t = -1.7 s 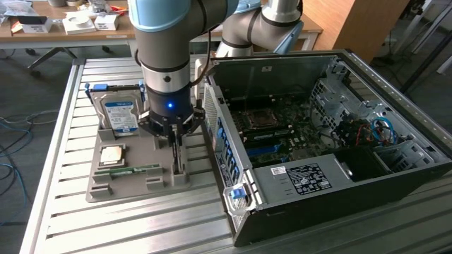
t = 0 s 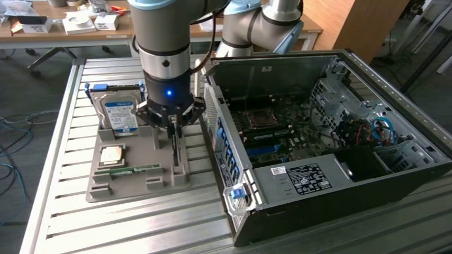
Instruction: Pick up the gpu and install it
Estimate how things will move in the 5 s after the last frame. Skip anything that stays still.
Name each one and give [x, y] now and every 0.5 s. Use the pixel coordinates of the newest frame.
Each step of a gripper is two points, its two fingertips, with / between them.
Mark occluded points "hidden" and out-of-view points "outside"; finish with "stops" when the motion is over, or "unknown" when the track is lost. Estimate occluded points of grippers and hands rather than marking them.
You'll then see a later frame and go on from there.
graphics card: [175, 138] [175, 135] [175, 133] [174, 131] [174, 128] [174, 125] [174, 122] [174, 119] [174, 115] [173, 111] [173, 107]
robot gripper: [170, 138]/[180, 138] [169, 136]/[180, 135] [169, 133]/[180, 132] [169, 131]/[179, 130] [169, 128]/[179, 127] [168, 125]/[179, 125] [168, 122]/[179, 121] [167, 118]/[179, 117] [167, 114]/[179, 113] [167, 110]/[178, 109] [167, 106]/[178, 105]

